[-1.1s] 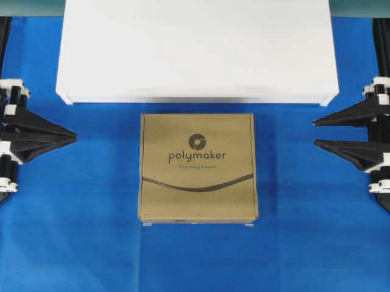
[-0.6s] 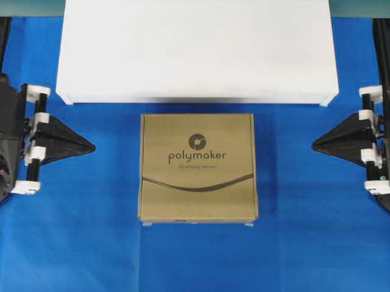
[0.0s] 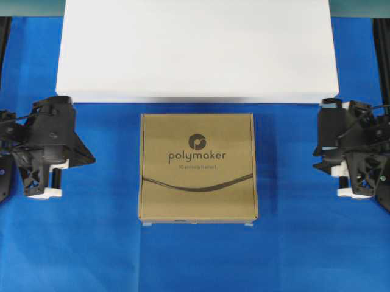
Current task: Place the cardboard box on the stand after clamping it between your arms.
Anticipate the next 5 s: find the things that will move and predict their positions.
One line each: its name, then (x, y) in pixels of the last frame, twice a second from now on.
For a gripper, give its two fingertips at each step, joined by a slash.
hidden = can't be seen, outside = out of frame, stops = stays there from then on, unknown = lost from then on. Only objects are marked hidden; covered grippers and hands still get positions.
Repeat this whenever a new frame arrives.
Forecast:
brown cardboard box: (198, 168) (198, 168) (198, 168) (199, 168) (201, 161) (203, 150) (204, 131) (203, 101) (202, 67) (206, 30) (205, 26)
robot's left gripper: (99, 156)/(98, 160) (110, 144)/(108, 184) (138, 150)/(137, 187) (153, 152)/(151, 188) (156, 150)/(154, 187) (156, 126)/(155, 170) (155, 112)/(155, 157) (159, 80)/(159, 122) (159, 40)/(162, 80) outside/(171, 39) outside/(174, 34)
robot's right gripper: (308, 163)/(308, 158) (300, 183)/(301, 144) (268, 182)/(270, 146) (245, 181)/(247, 145) (242, 180)/(244, 144) (254, 164)/(256, 122) (256, 152)/(259, 109) (253, 123)/(257, 82) (247, 82)/(251, 45) (247, 43)/(252, 8) (245, 37)/(249, 3)

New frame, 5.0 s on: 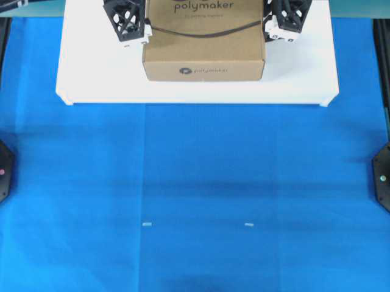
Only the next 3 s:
brown cardboard box: (205, 26) (203, 32) (202, 39) (199, 43) stops
robot's left gripper: outside/(174, 34) (162, 6)/(168, 43) (156, 7)/(162, 45) outside/(139, 38) (102, 18)/(111, 61) (53, 47)/(63, 95) (63, 102)/(61, 150)
robot's right gripper: (245, 37)/(249, 4) (241, 48)/(245, 16) (246, 50)/(250, 18) (271, 49)/(280, 17) (301, 57)/(314, 22) (332, 87)/(348, 45) (364, 133)/(366, 88)

